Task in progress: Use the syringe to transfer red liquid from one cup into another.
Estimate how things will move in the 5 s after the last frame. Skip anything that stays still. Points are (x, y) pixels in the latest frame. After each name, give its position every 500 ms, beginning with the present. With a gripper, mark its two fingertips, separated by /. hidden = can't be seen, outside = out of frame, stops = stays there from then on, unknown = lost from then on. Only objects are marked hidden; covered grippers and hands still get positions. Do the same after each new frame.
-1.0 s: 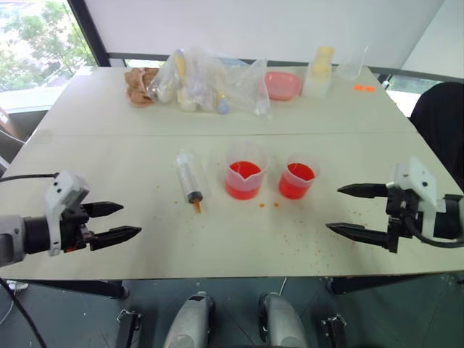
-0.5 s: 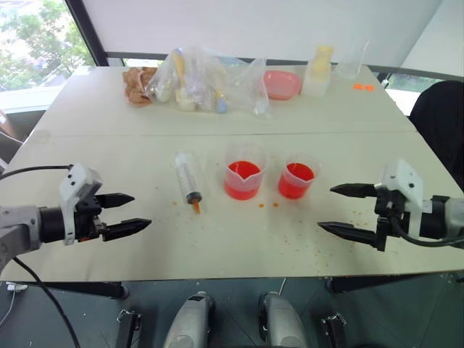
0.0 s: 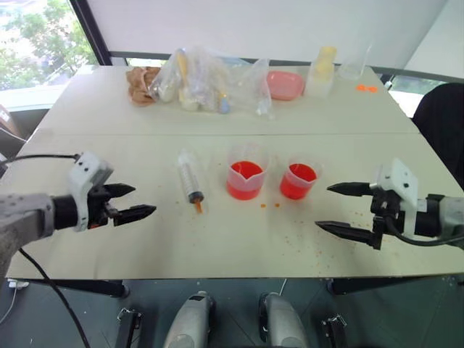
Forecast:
clear plastic syringe with orange tip: (189, 179) (189, 179) (190, 177) (190, 175) (214, 85) (241, 83) (252, 111) (262, 138) (261, 141) (260, 138) (254, 131)
left gripper: (136, 189)/(157, 207) (180, 157)/(179, 162) (195, 158)/(190, 161) (198, 159)/(192, 164) (218, 71)/(226, 74) (244, 68)/(258, 77) (254, 95)/(268, 109) (264, 122)/(278, 141) (261, 130)/(275, 147) (257, 132)/(271, 149) (249, 126)/(264, 140)
right gripper: (326, 189)/(314, 222) (300, 158)/(294, 203) (291, 159)/(285, 205) (288, 170)/(283, 216) (353, 92)/(326, 133) (350, 61)/(321, 96) (315, 75)/(299, 99) (280, 88)/(276, 102) (276, 102)/(274, 109) (282, 99)/(278, 109) (308, 82)/(289, 109)

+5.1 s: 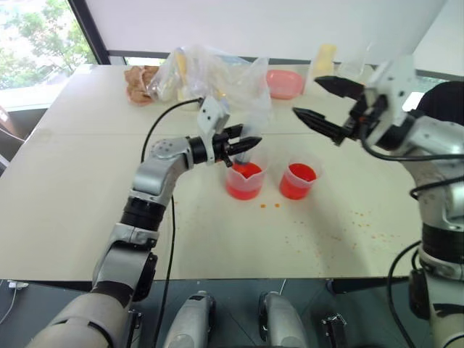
clear plastic syringe with orange tip: (253, 129) (286, 99) (323, 78) (337, 110) (332, 126) (332, 130) (331, 130) (327, 130) (327, 129) (326, 78) (195, 82)
left gripper: (247, 125)/(262, 138) (280, 91)/(299, 106) (317, 69)/(339, 85) (333, 102)/(352, 120) (329, 116)/(346, 136) (329, 120)/(345, 140) (329, 118)/(345, 137) (328, 114)/(344, 133) (328, 112)/(345, 131) (325, 64)/(347, 75) (200, 64)/(204, 70)
right gripper: (313, 79)/(291, 109) (362, 92)/(335, 121) (394, 82)/(363, 112) (402, 47)/(367, 79) (395, 52)/(363, 84) (371, 69)/(357, 88) (355, 81)/(352, 88) (349, 85)/(347, 93) (363, 76)/(347, 95) (407, 106)/(384, 118) (303, 145)/(296, 170)

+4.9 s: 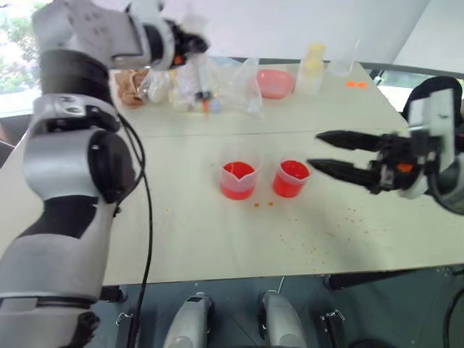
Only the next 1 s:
clear plastic syringe with orange tip: (198, 59) (184, 173) (196, 178)
left gripper: (202, 41)/(210, 46) (193, 159)/(184, 165) (204, 161)/(199, 165)
right gripper: (315, 136)/(306, 161) (254, 182)/(254, 208) (255, 184)/(253, 208)

